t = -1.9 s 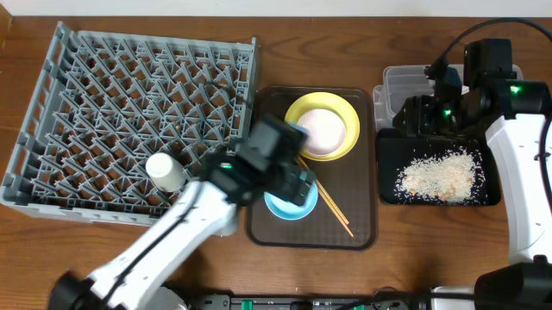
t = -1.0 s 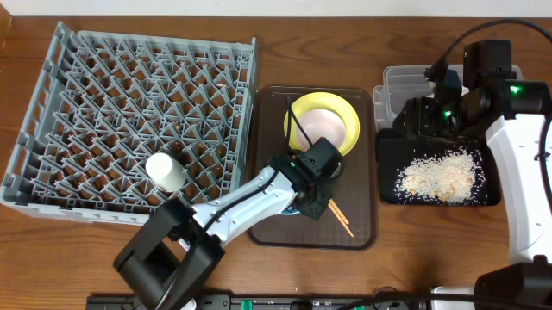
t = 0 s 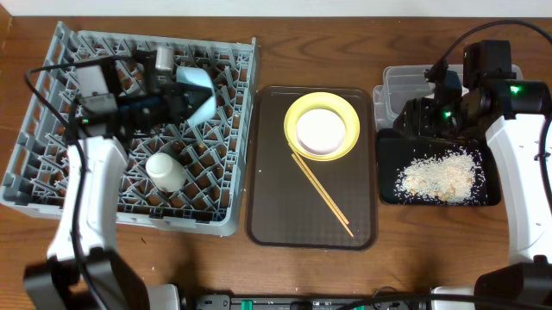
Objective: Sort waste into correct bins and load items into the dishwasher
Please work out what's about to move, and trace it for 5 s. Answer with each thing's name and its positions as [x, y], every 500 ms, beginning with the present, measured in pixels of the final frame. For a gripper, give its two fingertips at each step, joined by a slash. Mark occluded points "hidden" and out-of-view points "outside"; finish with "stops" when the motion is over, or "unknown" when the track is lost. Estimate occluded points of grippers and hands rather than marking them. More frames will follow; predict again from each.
light blue bowl: [198, 96] [187, 96] [170, 110] [167, 116] stops
pale pink bowl: [320, 132] [320, 132] [320, 132] [320, 132] [320, 132] [320, 132] [320, 132] [318, 131] [305, 118] [274, 85] [239, 71]
robot's left gripper: [208, 90]/[209, 90] [186, 87]/[187, 85] [149, 100]/[148, 87] [127, 115]/[131, 94] [182, 123]/[210, 109] [244, 123]/[282, 127] [304, 112]/[340, 129] [317, 146]/[333, 156] [323, 148]/[324, 149] [292, 89]/[294, 90] [235, 56]/[236, 56]
robot's right gripper: [395, 126]/[420, 130] [395, 127]/[420, 131] [395, 128]/[420, 132] [395, 128]/[420, 132] [392, 129]/[425, 134] [405, 127]/[448, 137] [433, 128]/[476, 146] stops

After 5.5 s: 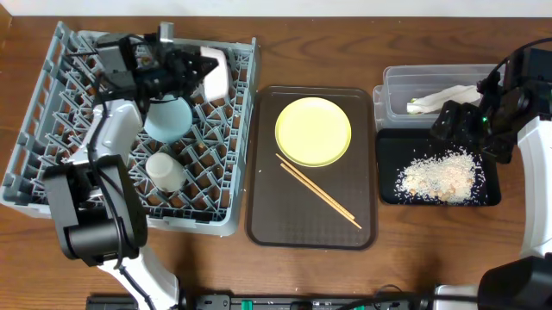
pale pink bowl: [213, 74] [202, 79] [198, 93] stops
robot's left gripper: [212, 62]/[213, 61] [192, 77]/[194, 62] [173, 77]/[177, 57] [177, 85]/[195, 64] [256, 141]/[293, 139] [283, 192]/[320, 185] [287, 201]/[315, 196] [289, 201]/[313, 196] [292, 199]/[317, 193] [290, 193]/[315, 188] [287, 195]/[312, 190]

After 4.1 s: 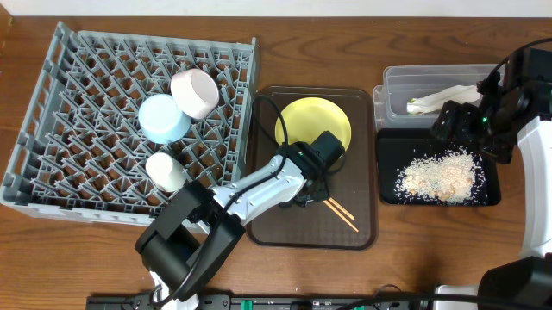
wooden chopstick: [319, 198] [317, 199] [316, 201] [306, 203] [289, 188] [259, 172] [227, 158] hidden hidden [201, 156] [221, 157]
robot's left gripper: [292, 198]/[317, 193] [289, 193]/[314, 188] [286, 196]/[309, 192] [296, 191]/[300, 190] [282, 175]/[283, 174] [255, 137]/[258, 137] [221, 122]/[235, 124] [251, 155]/[271, 151] [229, 146]/[240, 144] [176, 155]/[184, 151] [206, 158]/[212, 155]

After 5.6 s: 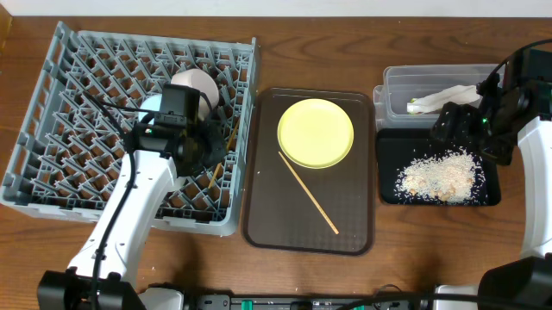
wooden chopstick: [309, 193] [309, 193] [309, 193] [309, 193] [309, 193] [298, 195] [282, 192] [254, 171] [226, 149] [229, 153] [232, 158]
robot's left gripper: [216, 154]/[221, 152] [261, 166]/[275, 164] [296, 189]/[313, 187] [295, 189]/[309, 186] [297, 190]/[310, 188] [285, 194]/[292, 194] [281, 186]/[283, 186] [252, 130]/[254, 131] [218, 126]/[231, 127] [226, 126]/[242, 128] [305, 137]/[324, 149]

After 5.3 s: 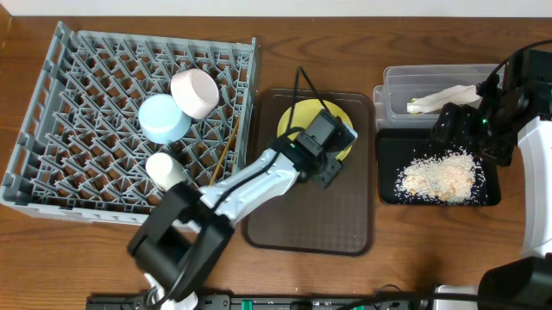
yellow plate: [316, 133] [308, 140] [288, 125] [269, 95] [254, 102] [239, 109] stops
robot's left gripper: [320, 156]/[336, 171] [323, 174]/[326, 177] [328, 157]/[330, 158] [280, 95]/[282, 96] [253, 81]/[255, 81] [223, 74]/[245, 68] [173, 113]/[208, 104] [162, 179]/[201, 170] [151, 200]/[193, 194] [143, 212]/[187, 209] [143, 213]/[188, 209]
robot's right gripper: [432, 133]/[475, 152] [432, 133]/[475, 152] [432, 134]/[475, 153] [432, 134]/[475, 153] [432, 134]/[475, 153] [432, 134]/[475, 153] [421, 103]/[464, 117] [394, 116]/[439, 121] [409, 152]/[458, 154] [413, 200]/[463, 202] [412, 210]/[462, 213]

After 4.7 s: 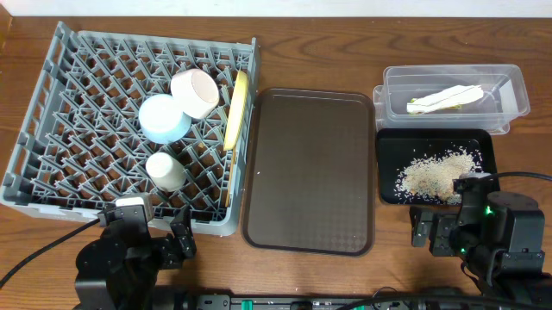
robot's left gripper: [143, 213]/[188, 209] [143, 213]/[188, 209] [143, 213]/[188, 209] [143, 213]/[188, 209] [143, 213]/[188, 209] [143, 213]/[188, 209] [148, 208]/[191, 205] [156, 178]/[196, 177] stops
robot's right gripper: [412, 210]/[462, 213] [412, 203]/[463, 205] [411, 175]/[464, 170] [408, 171]/[459, 167] [402, 178]/[450, 175] stops

